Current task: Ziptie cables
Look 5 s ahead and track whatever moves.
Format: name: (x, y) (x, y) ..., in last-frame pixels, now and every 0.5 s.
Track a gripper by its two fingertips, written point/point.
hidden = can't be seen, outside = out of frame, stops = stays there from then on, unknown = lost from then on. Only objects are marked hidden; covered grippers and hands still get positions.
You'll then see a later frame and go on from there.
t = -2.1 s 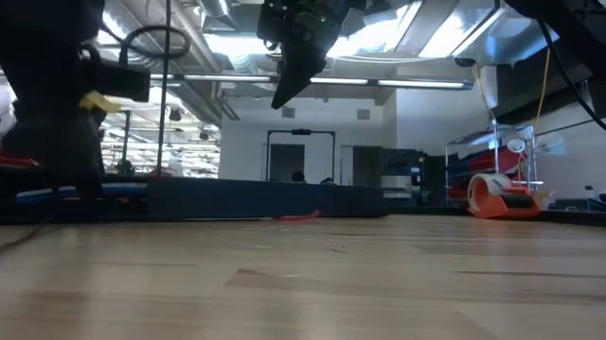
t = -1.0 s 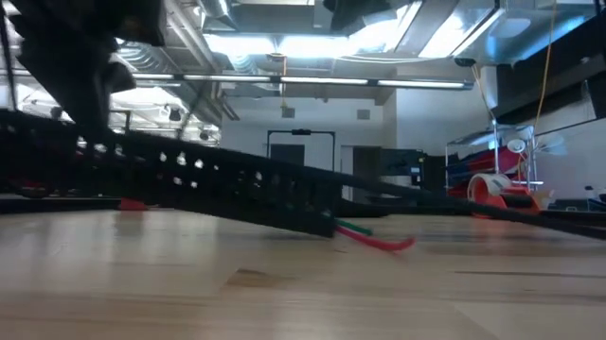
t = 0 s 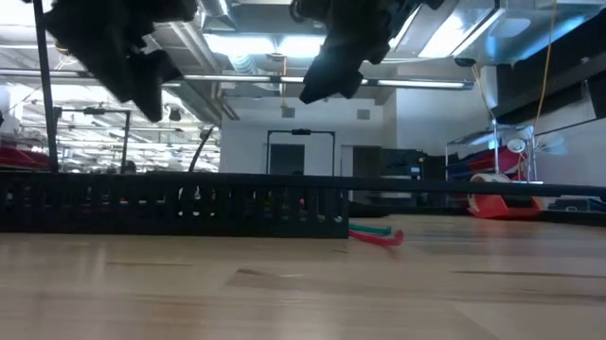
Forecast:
bundle of coloured cables: (194, 210) (194, 210) (196, 210) (211, 213) stops
black zip tie: (109, 189) (109, 189) (109, 189) (94, 190) stops
robot's left gripper: (156, 120)/(128, 102) (190, 121)/(173, 93) (199, 179)/(187, 172) (197, 176)/(176, 156) (183, 178)/(163, 157) (187, 136)/(167, 118) (200, 142)/(186, 121) (203, 137)/(181, 98) (203, 145)/(185, 104) (202, 192)/(180, 183) (149, 190)/(103, 187)
robot's right gripper: (309, 84)/(306, 99) (301, 105)/(292, 123) (325, 149)/(312, 158) (325, 148)/(312, 159) (320, 141)/(308, 154) (283, 121)/(280, 139) (284, 121)/(281, 139) (283, 123)/(282, 140) (283, 123)/(283, 141) (288, 125)/(285, 145) (262, 112)/(264, 135)

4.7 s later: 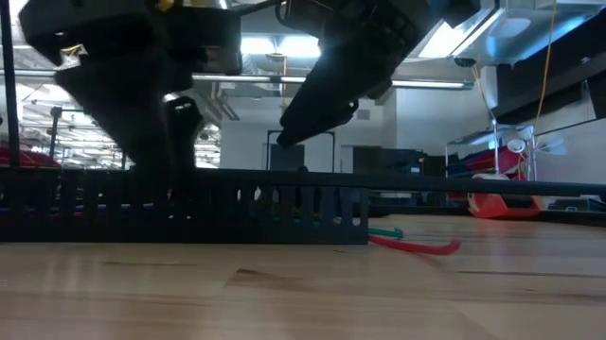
long black duct cover: (352, 181) (351, 181) (349, 181) (348, 180) (348, 180) (346, 179) (330, 175) (306, 176) stops
robot's left gripper: (194, 194)/(170, 186) (132, 187)/(80, 194) (126, 208)/(59, 217) (101, 227)/(9, 245) (108, 230)/(35, 246) (108, 230)/(49, 242) (132, 225)/(97, 229) (149, 219)/(119, 222) (101, 115)/(40, 79) (17, 123)/outside (25, 182)/outside
robot's right gripper: (285, 123)/(283, 143) (254, 126)/(258, 148) (242, 123)/(253, 149) (206, 107)/(219, 133) (213, 165)/(222, 179) (213, 179)/(221, 189) (144, 155)/(166, 173) (121, 172)/(147, 185) (126, 177)/(151, 190) (128, 180)/(154, 192) (130, 182)/(156, 194)

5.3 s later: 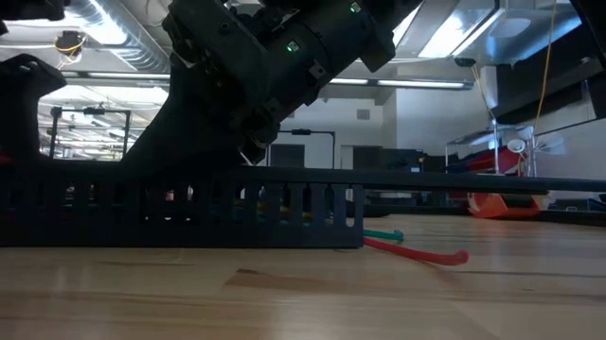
black slotted cable duct: (175, 209) (175, 209) (177, 209) (177, 209) (170, 208) (157, 194) (163, 209) stops
bundle of coloured cables: (215, 215) (215, 215) (217, 215) (219, 215) (212, 214) (191, 202) (197, 213) stops
robot's left gripper: (35, 165)/outside (20, 206)/outside (60, 201)/outside (53, 204)/(2, 203) (48, 193)/outside (35, 172)/outside (35, 180)/outside (24, 110)/outside (49, 110)/outside (30, 170)/outside (32, 200)/outside
robot's right gripper: (129, 182)/(156, 194) (129, 183)/(156, 194) (130, 184)/(158, 195) (92, 162)/(126, 180) (94, 180)/(129, 194) (91, 171)/(127, 185) (100, 181)/(135, 191) stops

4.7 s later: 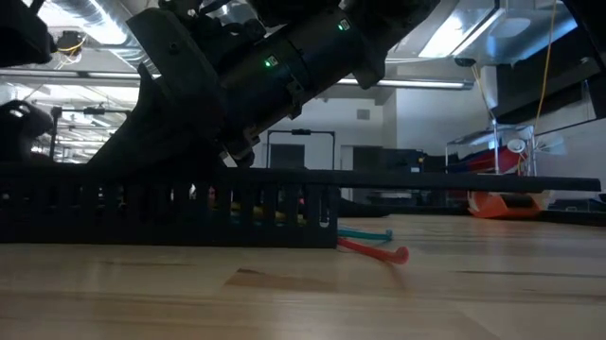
long black duct cover: (300, 178) (299, 178) (300, 173) (295, 174) (291, 175) (287, 176) (282, 177) stops
robot's left gripper: (20, 195)/outside (36, 197)/outside (29, 216)/outside (71, 220)/(10, 209) (106, 95)/(54, 60) (47, 68)/outside (80, 71)/(39, 39) (17, 48)/outside outside outside outside
robot's right gripper: (100, 179)/(135, 189) (92, 169)/(129, 182) (70, 158)/(111, 176) (71, 166)/(112, 180) (81, 178)/(120, 191) (82, 176)/(119, 188) (86, 177)/(121, 186) (94, 186)/(128, 193) (93, 184)/(127, 191) stops

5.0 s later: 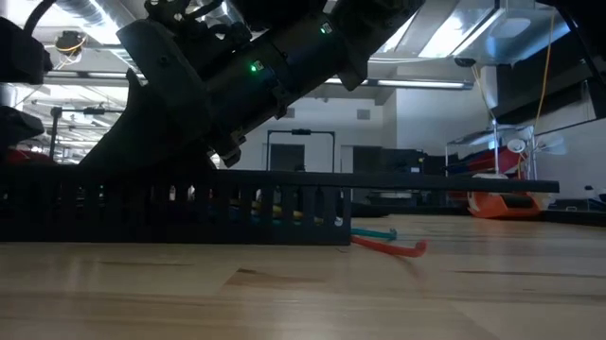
black slotted cable duct: (169, 208) (173, 206) (176, 207) (174, 206) (178, 201) (189, 202) (198, 210) (207, 209) (217, 209) stops
long black duct cover: (279, 178) (285, 171) (285, 173) (283, 173) (282, 170) (285, 170) (291, 173) (296, 170) (301, 168) (290, 171) (291, 172)
bundle of coloured cables: (204, 212) (210, 210) (215, 212) (213, 212) (217, 208) (234, 210) (247, 215) (260, 216) (273, 216) stops
robot's left gripper: outside outside outside (12, 209)/outside (27, 220)/outside (61, 184)/outside outside outside outside outside outside
robot's right gripper: (91, 181)/(125, 188) (70, 160)/(108, 173) (76, 169)/(113, 183) (73, 166)/(111, 180) (49, 151)/(93, 171) (48, 162)/(94, 180) (53, 167)/(98, 183) (51, 166)/(97, 182) (13, 152)/(70, 176) (14, 163)/(70, 183) (15, 167)/(70, 185)

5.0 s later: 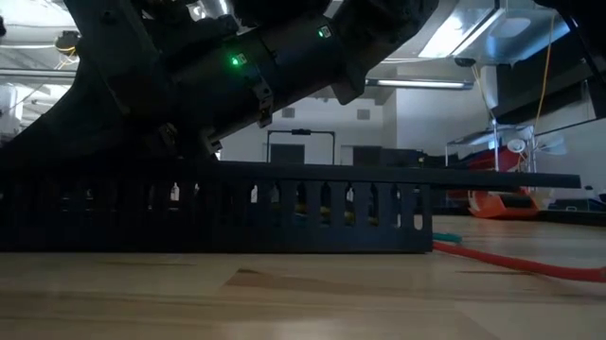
black slotted cable duct: (214, 210) (238, 210) (235, 210) (234, 210) (251, 210) (253, 210) (252, 211) (258, 211) (268, 212) stops
long black duct cover: (291, 172) (295, 168) (291, 170) (290, 172) (287, 170) (284, 171) (282, 171) (280, 171) stops
bundle of coloured cables: (272, 217) (291, 216) (289, 216) (288, 217) (298, 216) (299, 217) (298, 217) (302, 218) stops
black zip tie: hidden (238, 159) (239, 161) (238, 161) (263, 158) (267, 158) (264, 157) (273, 156) (285, 157) stops
robot's right gripper: (15, 167)/(70, 185) (2, 149)/(61, 173) (5, 159)/(63, 181) (11, 161)/(68, 181) (2, 149)/(60, 172) outside/(41, 178) outside/(43, 184) outside/(41, 182) outside/(18, 178) outside/(23, 181) outside/(31, 185)

